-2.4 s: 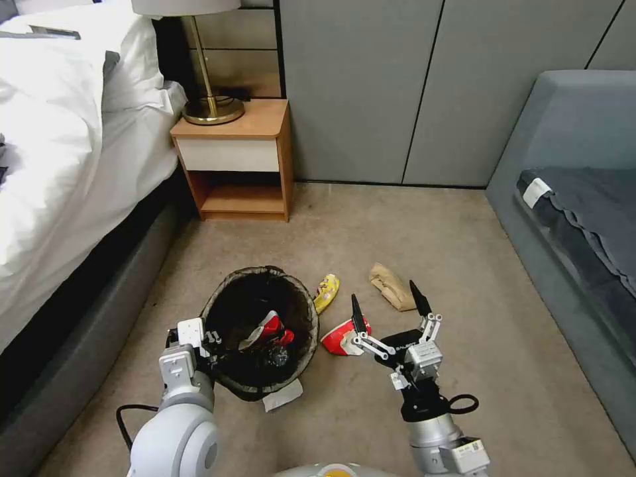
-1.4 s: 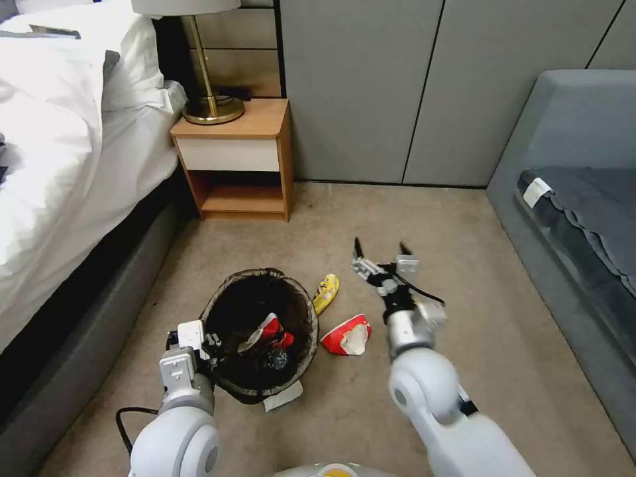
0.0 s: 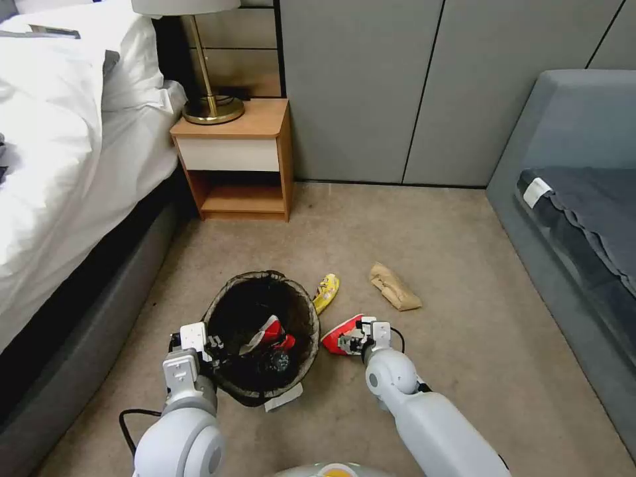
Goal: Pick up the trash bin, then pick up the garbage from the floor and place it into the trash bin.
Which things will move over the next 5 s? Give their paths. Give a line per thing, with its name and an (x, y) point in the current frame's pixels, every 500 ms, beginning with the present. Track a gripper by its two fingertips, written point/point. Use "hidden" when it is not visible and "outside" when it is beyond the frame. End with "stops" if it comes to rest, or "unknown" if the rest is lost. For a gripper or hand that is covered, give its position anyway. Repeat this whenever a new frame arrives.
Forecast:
black-lined trash bin: (261, 338) (261, 338) (260, 339) (261, 339) (261, 339) (263, 340) (265, 342) (268, 343) stops
crushed red paper cup: (346, 336) (348, 335) (350, 334) (353, 331) (356, 328) (342, 321) (318, 311) (293, 301) (274, 326) (273, 332) (275, 344)
robot's left gripper: (207, 327)/(208, 327) (207, 329)/(207, 329) (207, 329)/(207, 329) (208, 328)/(208, 328) (208, 328)/(209, 328) (208, 327)/(209, 327) (212, 329)/(212, 329) (216, 331)/(216, 331) stops
robot's right gripper: (375, 335)/(342, 335) (371, 334)/(338, 334) (369, 339)/(346, 340) (363, 335)/(354, 336) (361, 333)/(359, 333) (369, 318)/(367, 318) (376, 245)/(374, 245) (307, 278)/(305, 280) (284, 321)/(282, 324) (287, 313)/(284, 316) (296, 306)/(273, 327)

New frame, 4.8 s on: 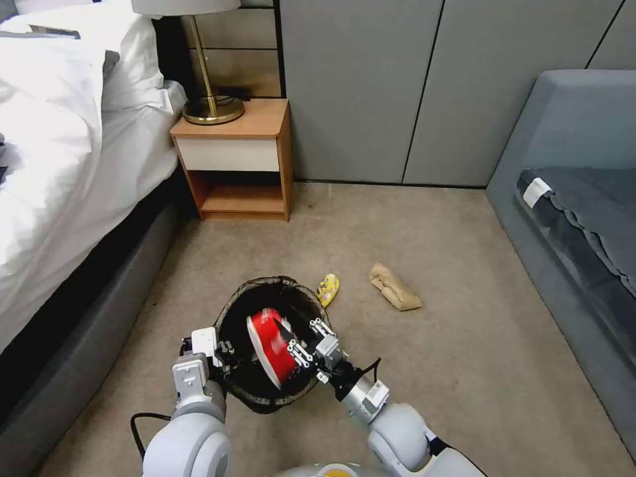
crushed red paper cup: (272, 345) (280, 343) (287, 342) (284, 342) (283, 337) stops
crumpled brown paper bag: (395, 287) (395, 287) (395, 287) (395, 287) (395, 287) (395, 287) (396, 293) (400, 312) (405, 331) (407, 342) (406, 342)
yellow snack wrapper: (322, 297) (322, 297) (322, 297) (322, 297) (322, 297) (322, 297) (323, 302) (323, 322) (323, 342) (323, 354) (323, 354)
robot's right gripper: (292, 308)/(276, 322) (304, 302)/(270, 334) (332, 253)/(286, 281) (424, 236)/(369, 246) (462, 272)/(408, 276) (463, 266)/(410, 270) (465, 263)/(411, 267) (464, 257)/(409, 262) (465, 245)/(409, 252) (448, 245)/(397, 257) (410, 289)/(376, 306)

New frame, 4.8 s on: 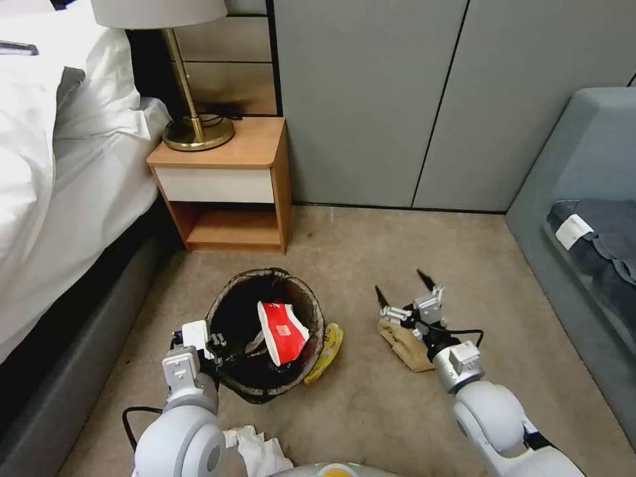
crushed red paper cup: (283, 332) (283, 333) (282, 335) (283, 336) (283, 335) (283, 334) (284, 334) (285, 335) (286, 335) (290, 338) (294, 339)
crumpled brown paper bag: (407, 342) (404, 343) (400, 343) (396, 344) (392, 344) (395, 340) (374, 307) (354, 275) (313, 279) (278, 308) (275, 316)
robot's right gripper: (417, 271)/(378, 287) (421, 299)/(392, 317) (419, 312)/(394, 330) (407, 320)/(383, 338) (396, 328)/(379, 340) (389, 329)/(385, 332) (388, 322)/(388, 322) (380, 256)/(380, 256) (305, 273)/(305, 273) (270, 302)/(270, 303) (270, 308)/(270, 308)

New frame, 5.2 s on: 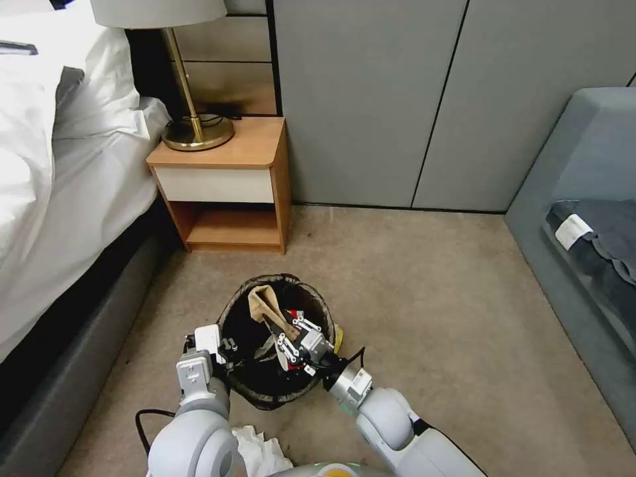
yellow snack wrapper: (323, 354) (323, 354) (323, 354) (323, 354) (323, 354) (339, 355) (359, 357) (376, 359) (379, 360) (383, 361) (385, 362)
robot's right gripper: (273, 310)/(265, 317) (281, 308)/(257, 335) (292, 287)/(255, 326) (357, 225)/(302, 258) (427, 242)/(372, 253) (424, 243)/(370, 253) (422, 243)/(368, 254) (421, 241)/(367, 252) (421, 241)/(367, 252) (430, 254)/(380, 257) (428, 321)/(386, 321)

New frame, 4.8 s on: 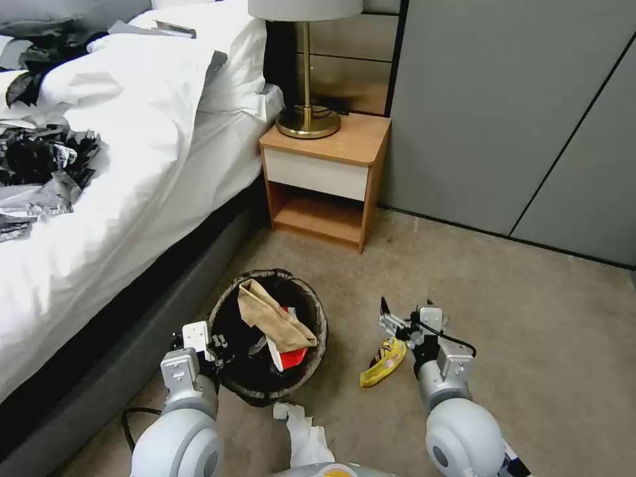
yellow snack wrapper: (385, 362) (385, 362) (385, 362) (385, 362) (385, 362) (385, 362) (389, 361) (391, 347) (359, 320) (327, 294) (299, 293)
robot's right gripper: (427, 298)/(383, 295) (429, 351)/(390, 352) (414, 359)/(377, 358) (401, 361)/(367, 358) (397, 359)/(376, 357) (389, 353)/(386, 353) (391, 350)/(390, 350) (390, 337)/(390, 337) (376, 263)/(376, 263) (351, 229)/(351, 229) (298, 281)/(298, 281)

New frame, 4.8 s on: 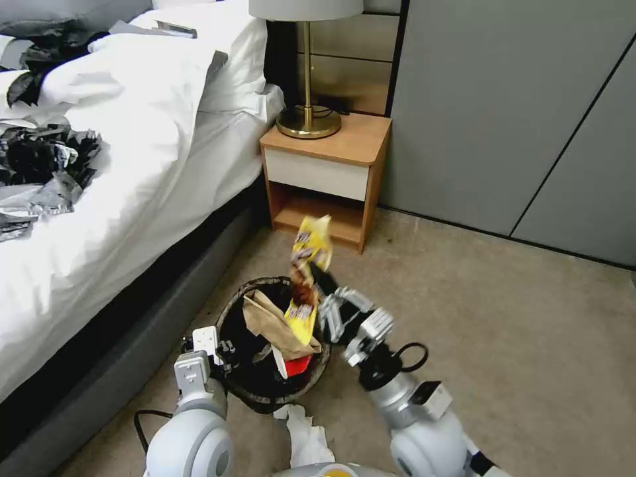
yellow snack wrapper: (308, 278) (289, 311) (287, 330) (291, 344) (296, 342) (298, 342) (301, 349) stops
robot's right gripper: (314, 263)/(313, 263) (293, 295)/(293, 295) (287, 319)/(287, 319) (290, 334)/(290, 334) (301, 325)/(292, 331) (310, 316)/(280, 339) (306, 305)/(266, 337) (303, 294)/(260, 329) (373, 236)/(318, 257) (429, 251)/(372, 263) (440, 250)/(385, 257)

